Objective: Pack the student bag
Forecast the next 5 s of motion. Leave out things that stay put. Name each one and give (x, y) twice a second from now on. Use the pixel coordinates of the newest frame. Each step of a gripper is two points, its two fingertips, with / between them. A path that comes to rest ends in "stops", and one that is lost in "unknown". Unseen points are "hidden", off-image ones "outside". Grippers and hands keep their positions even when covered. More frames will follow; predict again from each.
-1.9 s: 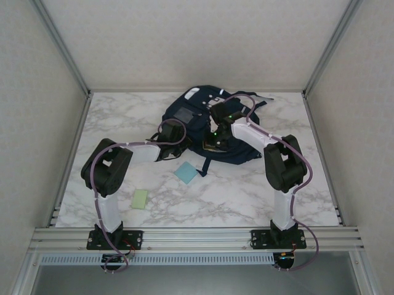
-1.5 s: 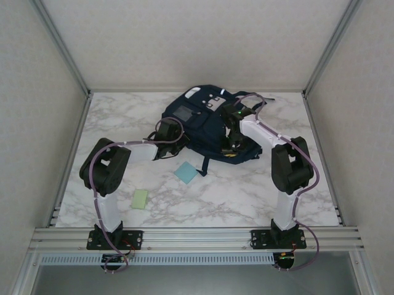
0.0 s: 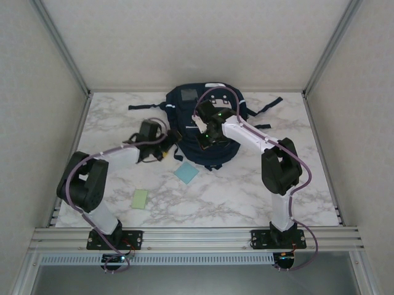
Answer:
navy backpack: (206, 123) (206, 122) (205, 122) (201, 124) (197, 123) (191, 121) (187, 122) stops
blue notepad: (186, 173) (186, 173) (186, 173) (182, 175) (177, 177) (176, 177) (176, 178) (175, 179) stops
left gripper: (180, 135)/(165, 156) (189, 143)/(182, 153) (191, 148)/(188, 151) (181, 147)/(179, 150) (174, 146)/(172, 149) (169, 145)/(167, 148) (164, 145)/(161, 148) stops
right gripper: (199, 141)/(203, 148) (199, 144)/(202, 150) (206, 147)/(209, 152) (225, 147)/(228, 152) (234, 135)/(238, 139) (232, 117)/(235, 122) (222, 108)/(225, 116) (210, 108)/(210, 117) (206, 113)/(206, 121) (200, 125)/(201, 132) (200, 140)/(202, 148)

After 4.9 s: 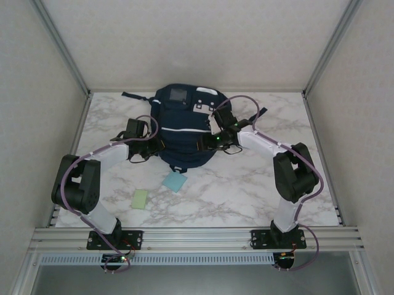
navy backpack: (188, 124) (188, 124) (188, 124) (188, 124) (188, 124) (188, 124) (190, 123) (190, 123) (190, 123) (196, 124) (203, 126)
left gripper: (164, 146)/(162, 149) (164, 146)/(162, 149) (164, 146)/(162, 149) (164, 146)/(162, 149) (164, 146)/(162, 149) (165, 145)/(162, 149) (166, 145)/(164, 148) (168, 144)/(166, 147) (168, 144)/(166, 147) (182, 145)/(179, 149) (199, 146)/(196, 151)
right gripper: (198, 143)/(199, 150) (206, 131)/(209, 141) (201, 131)/(203, 139) (198, 140)/(200, 147) (199, 132)/(201, 140) (200, 128)/(201, 136) (198, 137)/(199, 145) (211, 126)/(211, 135) (212, 125)/(213, 130) (217, 126)/(217, 131) (223, 127)/(223, 132)

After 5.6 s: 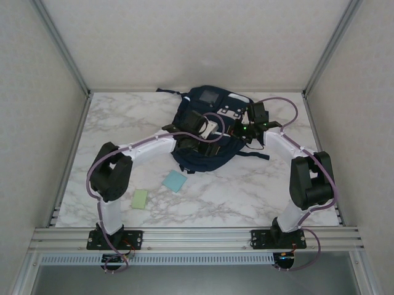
navy backpack: (211, 127) (210, 127) (210, 127) (209, 127) (211, 128) (218, 129) stops
left gripper: (220, 147)/(216, 154) (222, 151)/(217, 158) (212, 151)/(209, 155) (197, 147)/(194, 149) (189, 141)/(186, 144) (209, 144)/(206, 148) (219, 147)/(216, 151) (211, 147)/(209, 152) (199, 145)/(196, 153) (187, 151)/(185, 162) (187, 172)/(182, 185)
right gripper: (230, 128)/(229, 133) (232, 128)/(231, 133) (232, 128)/(231, 133) (232, 128)/(231, 133) (233, 123)/(233, 128) (238, 123)/(245, 134) (235, 129)/(242, 144) (230, 131)/(236, 146) (227, 129)/(238, 146) (226, 128)/(240, 146) (228, 136)/(243, 153)

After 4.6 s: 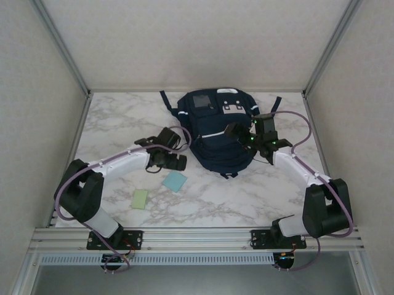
blue notepad: (174, 181) (174, 181) (174, 181) hidden (195, 154) (196, 154) (197, 154) (198, 154) (200, 154) (202, 154) (212, 151)
left gripper: (186, 158)/(183, 170) (187, 176)/(182, 189) (185, 178)/(180, 189) (186, 174)/(181, 184) (196, 160)/(192, 166) (200, 157)/(197, 162) (201, 157)/(197, 162) (201, 157)/(198, 162) (204, 157)/(201, 162) (205, 157)/(202, 162) (208, 154)/(205, 166)
right gripper: (227, 128)/(241, 146) (228, 138)/(244, 155) (227, 138)/(243, 155) (224, 139)/(239, 153) (213, 136)/(228, 150) (210, 139)/(209, 152) (208, 140)/(207, 152) (205, 142)/(209, 152) (206, 146)/(210, 154) (207, 152)/(209, 157) (217, 147)/(218, 151)

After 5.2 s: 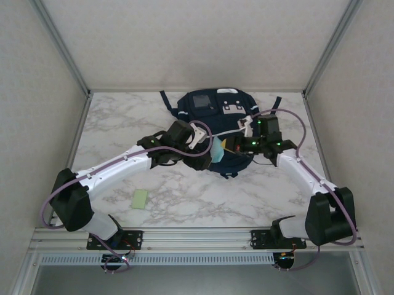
blue notepad: (217, 150) (251, 138) (262, 137) (254, 136) (240, 133) (234, 132) (227, 129) (223, 126) hidden hidden hidden
left gripper: (210, 153)/(207, 168) (223, 151)/(216, 161) (223, 150)/(218, 155) (220, 141)/(217, 144) (221, 126)/(219, 131) (222, 120)/(220, 125) (221, 120)/(219, 125) (220, 120)/(219, 125) (220, 123)/(217, 132) (198, 144)/(195, 156) (161, 175)/(161, 190)
right gripper: (222, 144)/(223, 148) (255, 136)/(256, 139) (266, 138)/(267, 141) (259, 135)/(259, 139) (247, 130)/(247, 134) (242, 131)/(242, 135) (235, 130)/(236, 134) (231, 122)/(236, 135) (237, 124)/(246, 140) (233, 131)/(244, 146) (219, 136)/(231, 152)

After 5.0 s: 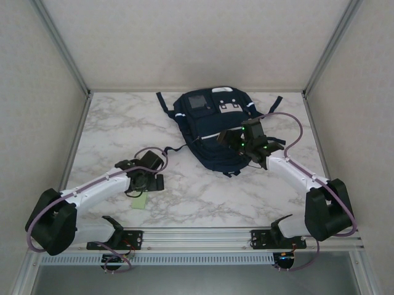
green notepad: (140, 199) (142, 199) (158, 179) (175, 159) (181, 156) (186, 153) (223, 143) (263, 138) (265, 141) (249, 145) (239, 135)
left gripper: (161, 175)/(161, 190) (153, 188)/(150, 198) (165, 171)/(161, 179) (180, 151)/(175, 158) (186, 145)/(175, 158) (192, 139)/(175, 157) (208, 133)/(198, 149) (227, 140)/(222, 150) (230, 144)/(225, 150) (225, 138)/(221, 142) (224, 132)/(222, 136)
right gripper: (219, 136)/(231, 152) (220, 136)/(232, 152) (212, 141)/(219, 155) (203, 145)/(206, 158) (198, 147)/(200, 156) (194, 148)/(195, 154) (224, 145)/(224, 149) (259, 145)/(260, 149) (261, 147)/(263, 151) (250, 147)/(251, 151) (242, 137)/(243, 140)

